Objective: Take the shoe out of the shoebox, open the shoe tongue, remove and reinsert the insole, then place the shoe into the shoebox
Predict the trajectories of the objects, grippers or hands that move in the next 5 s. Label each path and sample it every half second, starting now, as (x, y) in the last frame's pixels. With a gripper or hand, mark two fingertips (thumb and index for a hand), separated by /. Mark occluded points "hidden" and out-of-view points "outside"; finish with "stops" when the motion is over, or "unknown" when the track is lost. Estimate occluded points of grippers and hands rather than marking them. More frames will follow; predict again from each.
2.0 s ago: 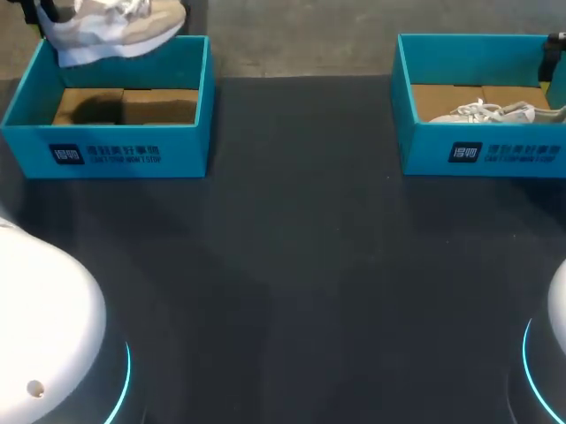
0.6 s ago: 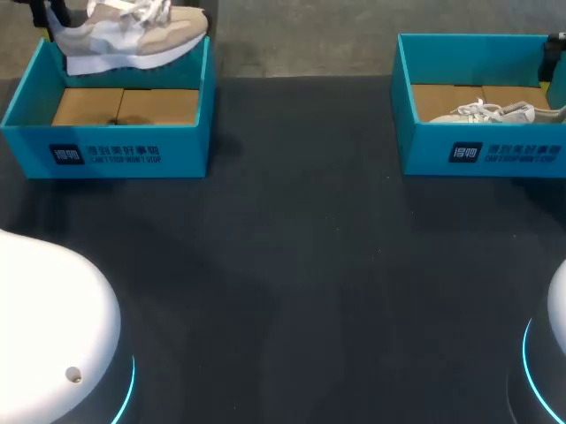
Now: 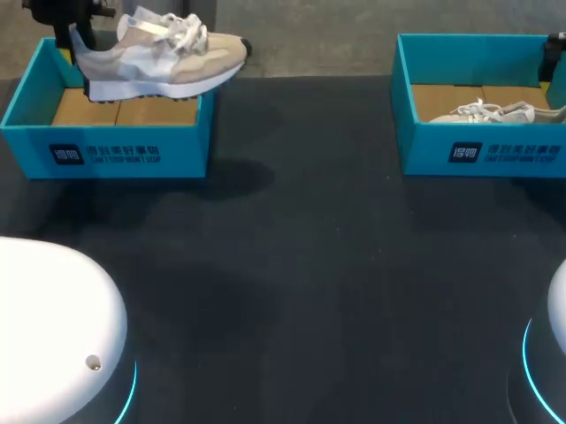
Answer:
beige and white sneaker: (158, 58) (183, 86) (218, 119) (241, 148) (263, 181) (275, 204) (284, 233) (293, 259) (296, 264) stops
robot's left gripper: (83, 64)/(75, 63) (102, 92)/(94, 91) (132, 123)/(123, 122) (154, 156)/(145, 156) (166, 193)/(157, 193) (184, 207)/(175, 207) (196, 233)/(188, 233) (211, 260)/(203, 259) (221, 264)/(207, 263) (241, 248)/(194, 251) (219, 232)/(171, 246)

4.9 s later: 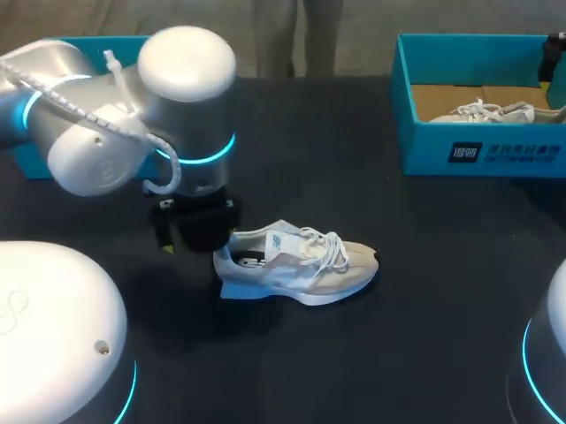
human hand on the right: outside outside outside (125, 9)/(131, 15) (71, 11)/(79, 21) (39, 12)/(49, 24) outside outside outside outside outside
robot's left gripper: (223, 235)/(175, 247) (210, 232)/(161, 246) (209, 224)/(162, 246) (171, 210)/(134, 245) (137, 217)/(115, 259) (129, 233)/(115, 277) (121, 241)/(110, 283) (120, 242)/(109, 284) (120, 242)/(110, 284) (120, 242)/(110, 284) (150, 241)/(146, 282)

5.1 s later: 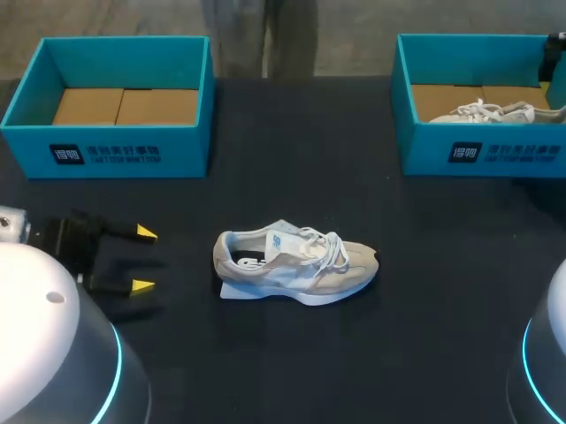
human hand on the left: outside outside outside outside (273, 10)/(267, 14) (238, 3)/(232, 6) outside outside outside (50, 18)/(50, 26) outside
human hand on the right: outside outside outside outside (402, 11)/(402, 21) (362, 18)/(363, 29) (284, 13)/(287, 26) (219, 19)/(223, 29) (180, 32)/(190, 40) (170, 34)/(180, 42) outside
robot's left gripper: (154, 242)/(152, 283) (180, 239)/(179, 278) (207, 239)/(203, 276) (227, 245)/(223, 282) (236, 245)/(233, 281) (244, 247)/(241, 283) (247, 250)/(244, 283) stops
robot's right gripper: (547, 91)/outside (547, 91)/outside (547, 91)/outside (547, 91)/outside (547, 91)/outside (547, 91)/outside (547, 91)/outside (547, 91)/outside (508, 103)/(559, 108) (450, 132)/(503, 137) (386, 174)/(440, 176)

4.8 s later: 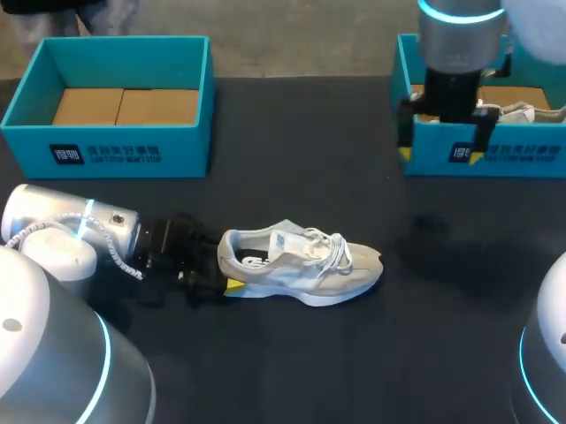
robot's right gripper: (413, 157)/(466, 161) (352, 204)/(406, 202) (308, 232)/(362, 226) (291, 236)/(344, 229) (287, 232)/(340, 228) (269, 231)/(320, 227) (260, 248)/(308, 241) (261, 251)/(306, 240) (274, 262)/(316, 249) (290, 254)/(326, 243) (317, 240)/(321, 239)

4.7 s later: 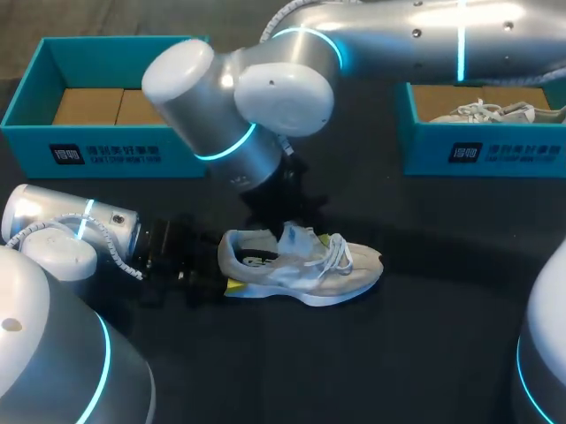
robot's right gripper: (301, 249)/(324, 243) (327, 236)/(328, 235) (350, 234)/(353, 233) (355, 235)/(373, 236) (364, 241)/(381, 243) (362, 252)/(383, 256) (337, 230)/(384, 239) (301, 196)/(351, 201) (263, 191)/(313, 174) (259, 195)/(305, 171) (250, 182)/(289, 150)

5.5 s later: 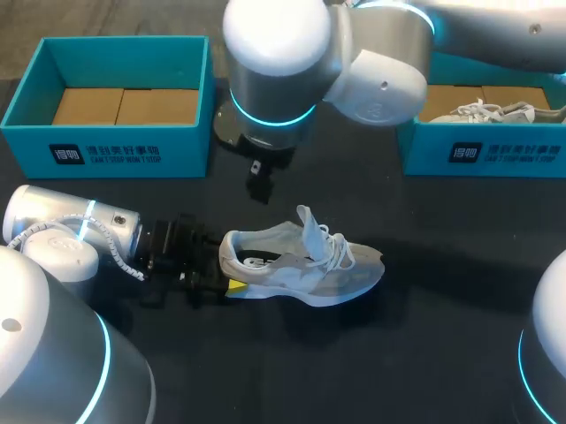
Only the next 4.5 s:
robot's right gripper: (264, 195)/(282, 151) (274, 194)/(276, 155) (271, 181)/(272, 177) (271, 180)/(271, 180) (280, 218)/(280, 218) (271, 246)/(271, 246) (282, 257)/(282, 257) (281, 261)/(284, 245) (279, 271)/(281, 256) (283, 266)/(283, 266)

